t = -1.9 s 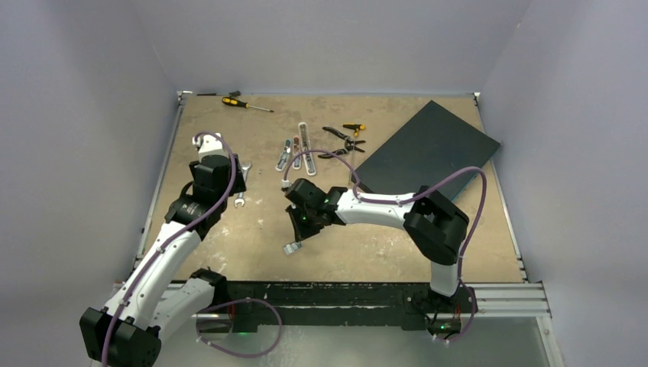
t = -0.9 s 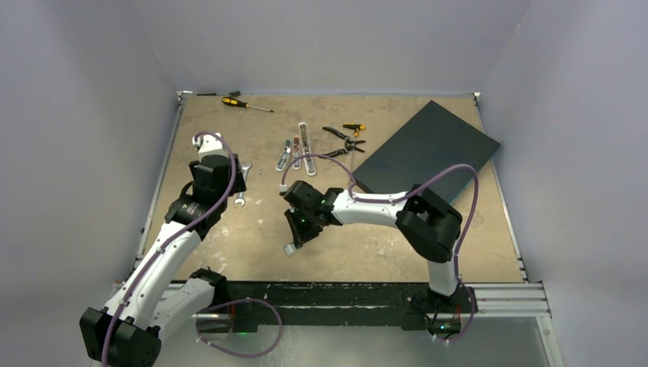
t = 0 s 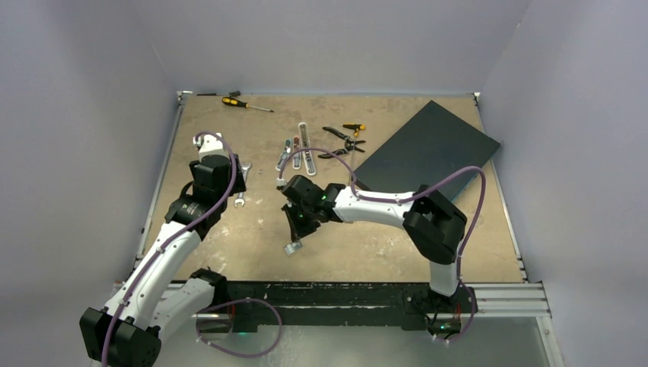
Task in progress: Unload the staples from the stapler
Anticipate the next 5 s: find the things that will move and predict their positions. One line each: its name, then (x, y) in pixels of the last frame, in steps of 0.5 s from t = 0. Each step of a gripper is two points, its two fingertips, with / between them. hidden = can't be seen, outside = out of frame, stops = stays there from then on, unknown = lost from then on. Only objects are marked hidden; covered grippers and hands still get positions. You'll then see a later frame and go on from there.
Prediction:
small silver staple strip: (297, 242) (298, 240) (315, 238) (318, 235) (320, 233) (320, 233) (320, 233) (320, 233) (320, 233) (320, 233) (315, 235)
right gripper: (294, 242)/(298, 240) (295, 240)/(299, 238) (310, 239)/(317, 237) (309, 235)/(327, 227) (313, 231)/(335, 222) (316, 232)/(335, 224) (317, 233)/(330, 227) (317, 233)/(326, 229) (317, 234)/(324, 231) (318, 235)/(323, 232) (312, 236)/(317, 233)

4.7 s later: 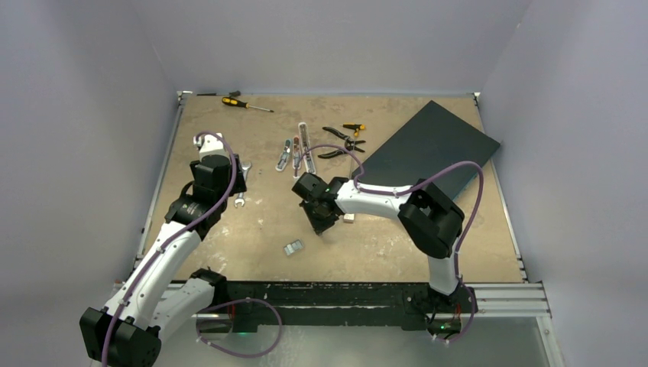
small silver staple strip: (320, 233) (311, 236) (302, 239) (298, 241) stops
right gripper: (318, 235)/(323, 232) (309, 237)/(313, 234) (300, 240)/(304, 237) stops

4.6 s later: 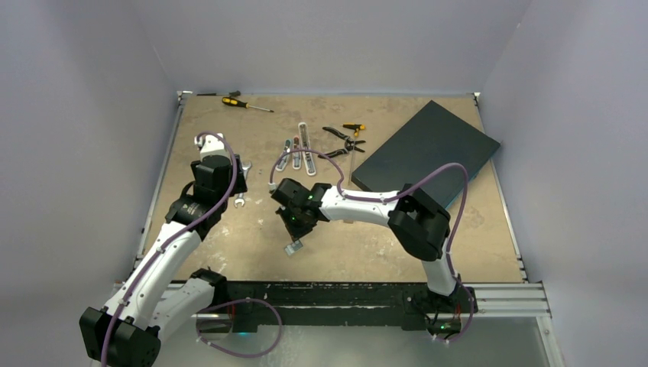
left gripper: (239, 189)/(225, 191) (243, 186)/(228, 189) (246, 184)/(232, 188) (250, 182)/(235, 187) (253, 180)/(238, 185) (257, 178)/(242, 184) (260, 175)/(245, 183) (264, 173)/(249, 181) (267, 171)/(252, 180) stops
right gripper: (294, 242)/(298, 240) (296, 240)/(301, 239) (299, 237)/(304, 237) (302, 235)/(307, 236) (305, 233)/(310, 234) (307, 230)/(314, 233) (310, 228)/(317, 231) (313, 225)/(320, 229) (316, 223)/(323, 228) stops

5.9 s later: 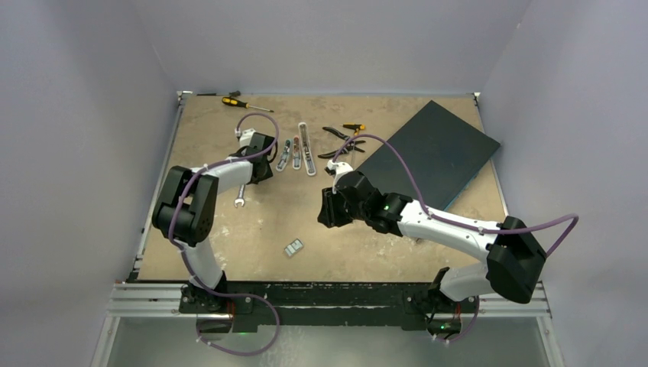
left gripper: (271, 175)/(257, 182) (271, 175)/(258, 182) (271, 174)/(258, 182) (272, 177)/(259, 184) (293, 208)/(287, 211) (304, 240)/(299, 242) (300, 244)/(295, 246) stops
right gripper: (320, 221)/(328, 227) (320, 221)/(328, 227) (320, 221)/(328, 227) (320, 221)/(328, 227) (329, 211)/(338, 221) (338, 210)/(345, 221) stops

